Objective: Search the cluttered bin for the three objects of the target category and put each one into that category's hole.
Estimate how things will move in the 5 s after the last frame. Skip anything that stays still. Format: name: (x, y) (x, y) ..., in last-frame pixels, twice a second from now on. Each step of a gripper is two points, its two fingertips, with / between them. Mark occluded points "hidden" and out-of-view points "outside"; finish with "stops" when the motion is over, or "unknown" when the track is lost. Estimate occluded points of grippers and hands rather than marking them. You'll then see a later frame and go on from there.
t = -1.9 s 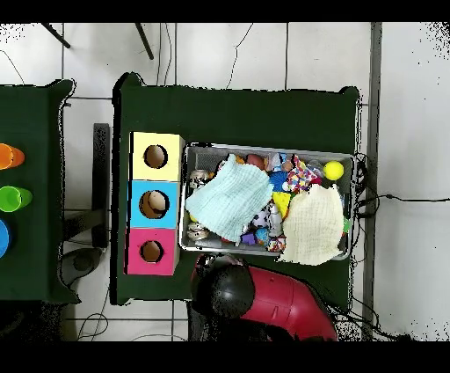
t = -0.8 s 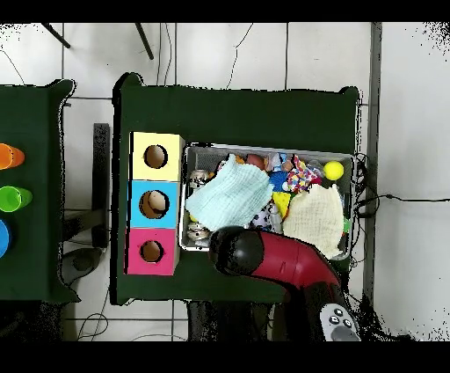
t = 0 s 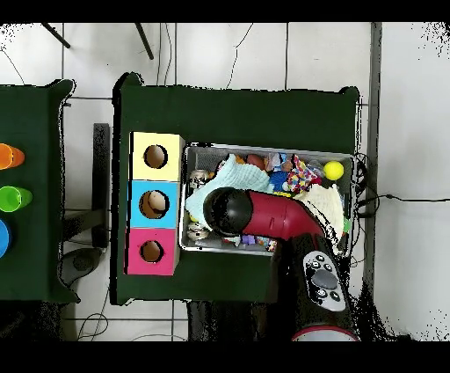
light blue cloth: (229, 198) (229, 198) (229, 198) (229, 197) (230, 195) (231, 194) (234, 195) (248, 201) (263, 207) (275, 209) (275, 209)
gripper: (226, 206)/(240, 206) (223, 205)/(237, 205) (220, 204)/(233, 203) (221, 199)/(234, 198) (225, 196)/(238, 196) (233, 196)/(233, 196) (232, 198)/(232, 198) (251, 215)/(251, 215) (283, 218)/(283, 218) (296, 221)/(296, 221) (296, 219)/(296, 219)

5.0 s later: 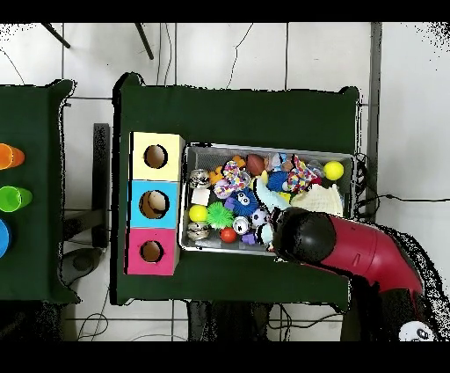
light blue cloth: (275, 209) (273, 208) (269, 210) (245, 217) (230, 220) (224, 221) stops
gripper: (296, 219)/(296, 219) (294, 216)/(294, 216) (286, 219)/(286, 219) (244, 234)/(244, 234) (220, 233)/(222, 233) (211, 228)/(225, 227) (224, 222)/(239, 222) (260, 200)/(275, 202) (263, 183)/(277, 185) (254, 179)/(268, 180) (253, 177)/(267, 178)

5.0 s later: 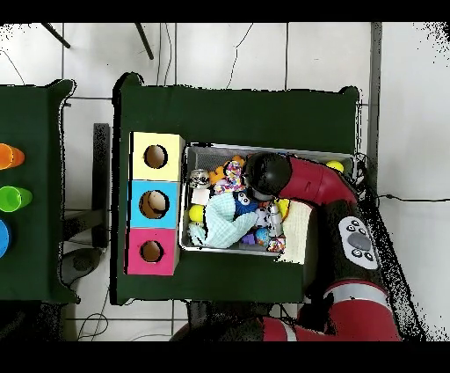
clear plastic bottle with blue label: (281, 162) (281, 162) hidden hidden hidden hidden hidden hidden hidden (244, 199) (220, 203)
gripper: (253, 177)/(267, 178) (254, 178)/(268, 179) (263, 177)/(276, 179) (270, 172)/(283, 174) (272, 169)/(285, 171) (273, 169)/(285, 171) (278, 169)/(279, 170) (274, 177)/(275, 177) (255, 196)/(257, 197) (237, 209)/(238, 210) (205, 215)/(207, 215)

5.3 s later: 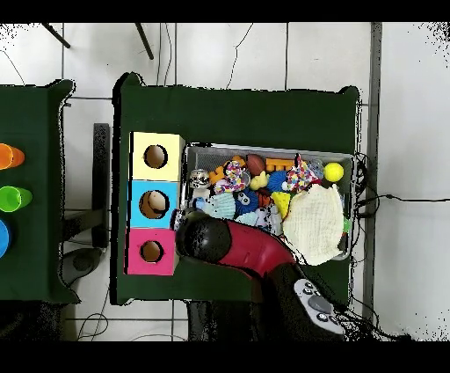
clear plastic bottle with blue label: (202, 205) (188, 205) (159, 209) (126, 220) (114, 230) (106, 240) (104, 243) (106, 230) (112, 217) (118, 213) (119, 215)
gripper: (189, 215)/(190, 215) (175, 211)/(177, 211) (148, 215)/(150, 216) (112, 233)/(113, 233) (104, 240)/(106, 240) (95, 252)/(97, 252) (90, 257)/(92, 257) (93, 241)/(94, 241) (98, 225)/(100, 225) (106, 224)/(107, 224) (109, 227)/(110, 227)

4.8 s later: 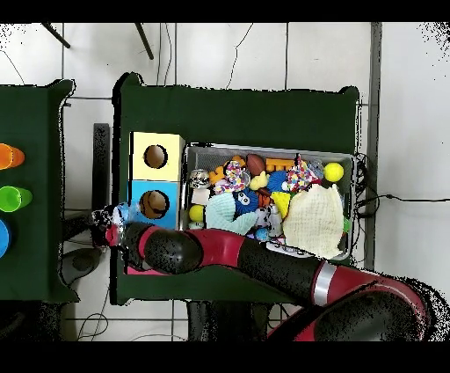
clear plastic bottle with blue label: (120, 214) (119, 216) (121, 215) (127, 212) (141, 204) (150, 201) (152, 201) stops
gripper: (108, 226)/(110, 226) (109, 228)/(111, 228) (111, 228)/(113, 228) (118, 224)/(119, 223) (129, 211)/(130, 211) (131, 212)/(132, 212) stops

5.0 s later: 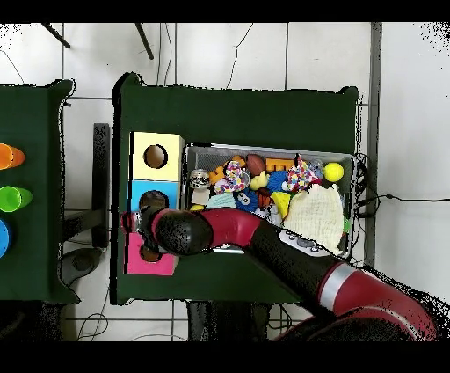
gripper: (131, 213)/(135, 213) (131, 213)/(136, 211) (155, 204)/(163, 202) (157, 203)/(171, 200) (158, 203)/(171, 200) (158, 202)/(171, 199) (158, 203)/(172, 200) (158, 203)/(172, 200) (158, 203)/(172, 200) (158, 203)/(172, 200) (166, 202)/(171, 201)

